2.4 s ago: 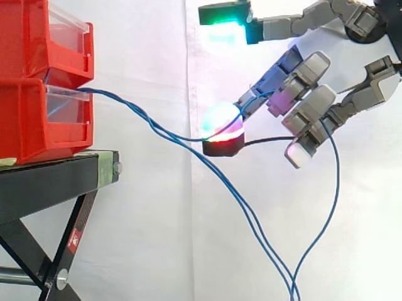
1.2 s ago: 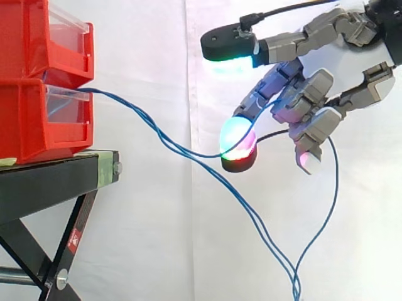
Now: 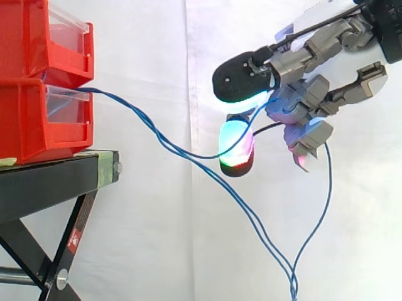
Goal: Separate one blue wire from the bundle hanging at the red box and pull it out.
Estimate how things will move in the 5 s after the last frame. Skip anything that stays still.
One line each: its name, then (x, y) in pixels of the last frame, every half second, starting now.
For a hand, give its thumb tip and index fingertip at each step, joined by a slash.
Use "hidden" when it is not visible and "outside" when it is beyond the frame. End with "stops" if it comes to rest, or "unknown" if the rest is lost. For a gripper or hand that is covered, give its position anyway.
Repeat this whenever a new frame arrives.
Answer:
blue wire: (246, 132) (241, 128) (240, 127) (239, 133) (239, 136) (239, 137) (240, 136) (242, 127) (244, 112) (258, 102) (271, 109)
five-fingered robot hand: (224, 102)/(236, 155) (228, 112)/(230, 151) (227, 115)/(229, 149) (231, 124)/(229, 154) (232, 129)/(230, 156) (235, 135)/(232, 159) (235, 138)/(231, 159) (230, 128)/(221, 149) (223, 111)/(207, 135) (221, 97)/(205, 122) (238, 100)/(225, 125)

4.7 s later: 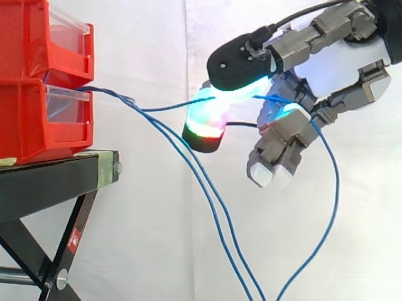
blue wire: (264, 98) (276, 116) (280, 139) (258, 156) (248, 174) (248, 153) (253, 114) (245, 98) (242, 90) stops
five-fingered robot hand: (221, 92)/(205, 118) (250, 105)/(239, 129) (276, 132)/(268, 156) (313, 153)/(305, 176) (322, 180)/(314, 202) (298, 158)/(287, 177) (259, 110)/(244, 126) (248, 91)/(232, 107) (243, 81)/(227, 97) stops

